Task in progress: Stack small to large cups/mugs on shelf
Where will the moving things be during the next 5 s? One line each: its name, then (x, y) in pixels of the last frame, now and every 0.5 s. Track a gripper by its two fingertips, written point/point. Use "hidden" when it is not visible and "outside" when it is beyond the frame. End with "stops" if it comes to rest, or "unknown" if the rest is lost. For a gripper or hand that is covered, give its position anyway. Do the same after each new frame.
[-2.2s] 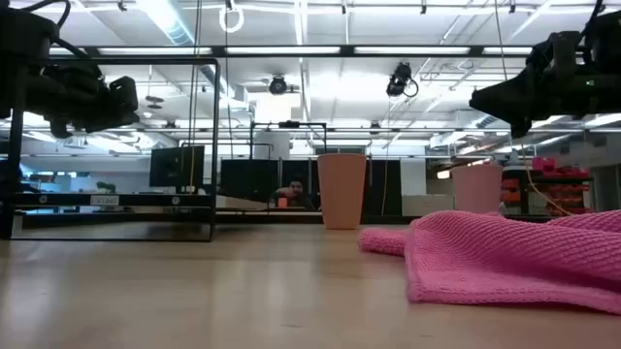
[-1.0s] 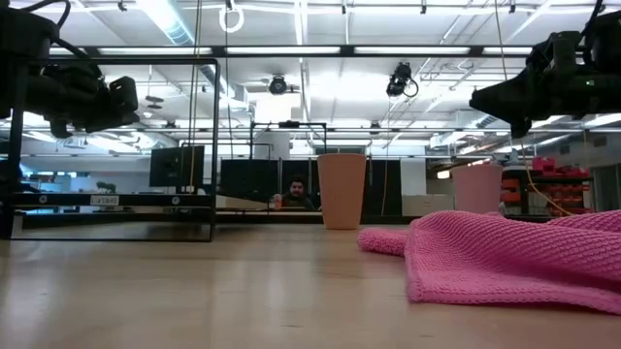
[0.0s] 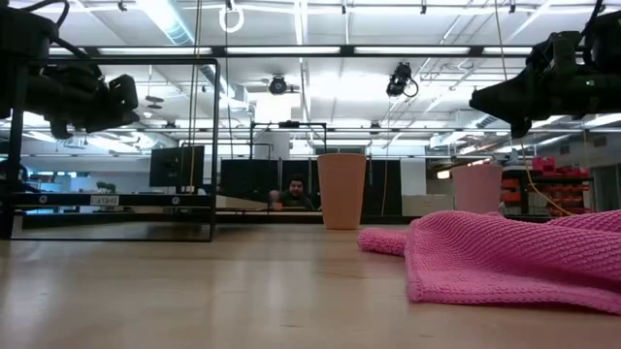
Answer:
robot's left gripper: (134, 121)/(140, 119) (135, 117)/(139, 111) (135, 118)/(139, 111) (133, 43)/(133, 38) outside outside outside outside outside outside outside
robot's right gripper: (472, 97)/(469, 105) (473, 79)/(470, 89) (494, 18)/(487, 31) outside outside outside outside/(427, 10) outside outside outside outside

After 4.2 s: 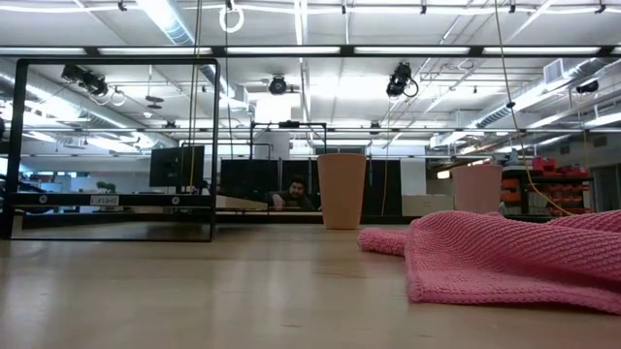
robot's left gripper: outside outside outside outside outside outside outside outside outside outside (197, 26)/(197, 26)
robot's right gripper: outside outside outside outside/(561, 10) outside/(549, 13) outside/(545, 9) outside/(545, 9) (524, 7)/(525, 20) (502, 46)/(506, 53) (477, 64)/(484, 69) (435, 85)/(443, 90)

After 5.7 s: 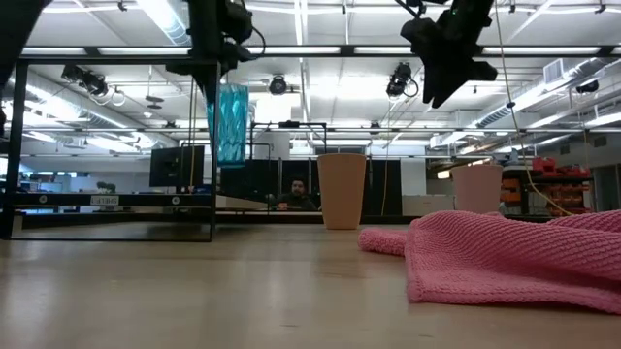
translucent blue cup: (228, 125) (210, 144) (216, 148) (220, 148) (223, 152) (221, 154) stops
robot's left gripper: (210, 101)/(211, 101) (195, 120)/(195, 120) (202, 124)/(203, 124) (206, 123)/(206, 123) (210, 129)/(210, 129) (206, 130)/(207, 130) (201, 130)/(201, 130) (203, 134)/(203, 133) (199, 134)/(205, 134) (200, 107)/(208, 104) (194, 62)/(203, 57)
robot's right gripper: (426, 103)/(434, 108) (428, 102)/(436, 106) (428, 102)/(436, 107) (428, 102)/(436, 107) (428, 102)/(436, 107) (428, 102)/(436, 106) (428, 102)/(436, 106) (428, 102)/(436, 106) (428, 102)/(436, 106) (430, 109)/(439, 113) (387, 106)/(394, 112)

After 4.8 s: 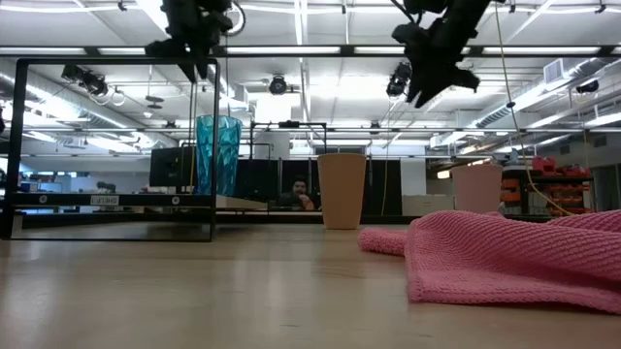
orange plastic cup: (342, 190) (342, 190) (340, 190) (340, 190) (340, 190) (340, 190) (340, 190) (341, 190) (341, 190) (337, 190) (325, 190)
robot's left gripper: (194, 81)/(203, 77) (193, 35)/(200, 28) (191, 20)/(199, 13) stops
robot's right gripper: (408, 103)/(415, 108) (365, 132)/(372, 138) (362, 157)/(370, 162) (359, 151)/(366, 156) (356, 154)/(363, 160) (356, 156)/(364, 161) (354, 150)/(362, 156) (378, 151)/(384, 154) (378, 171)/(378, 171) (366, 165)/(366, 165) (349, 176)/(349, 176)

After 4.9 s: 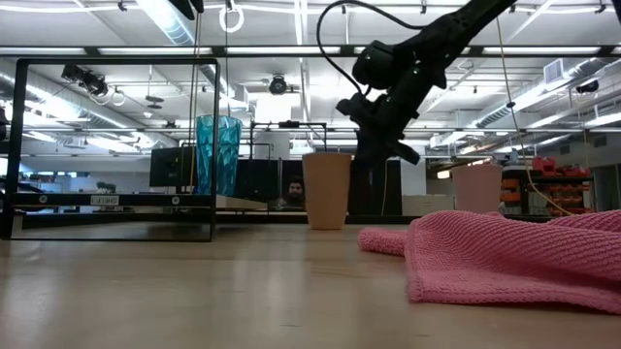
orange plastic cup: (327, 190) (318, 189) (309, 189) (298, 188) (288, 187) stops
robot's left gripper: (191, 20)/(199, 13) (192, 15)/(199, 9) (192, 16)/(199, 10) (194, 16)/(200, 11) (193, 16)/(201, 11) (193, 16)/(201, 11) (193, 16)/(200, 11) (213, 14)/(220, 7) (254, 74)/(262, 71) (260, 117)/(269, 115) (261, 136)/(270, 134)
robot's right gripper: (353, 175)/(353, 175) (343, 184)/(343, 184) (333, 166)/(333, 166) (323, 161)/(323, 161) (330, 168)/(330, 169) (318, 159)/(318, 159) (311, 151)/(311, 152) (329, 167)/(329, 167) (377, 132)/(378, 132) (402, 63)/(402, 63) (412, 58)/(412, 59)

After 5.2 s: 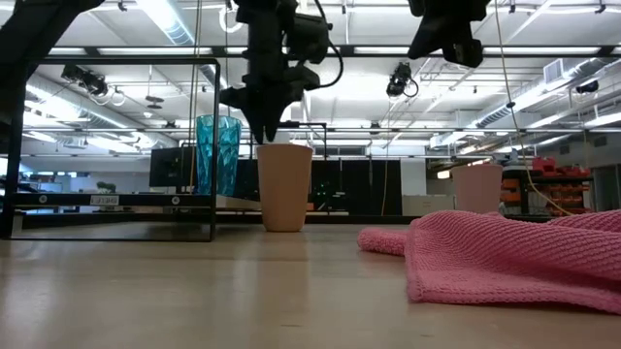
orange plastic cup: (284, 187) (284, 187) (288, 187) (301, 152) (295, 68) (225, 89) (190, 130) (193, 133) (191, 138) (190, 143) (189, 144)
robot's left gripper: (259, 142)/(268, 140) (252, 161)/(261, 161) (259, 166)/(267, 166) (276, 145)/(276, 145) (277, 46)/(277, 46) (206, 74)/(207, 74) (171, 110)/(171, 110) (174, 116)/(174, 116) (171, 125)/(171, 125) stops
robot's right gripper: (412, 58)/(412, 59) (412, 58)/(412, 59) (411, 59)/(412, 60) (411, 59)/(412, 60) (438, 50)/(438, 51) (444, 36)/(444, 37) (441, 42)/(441, 43) stops

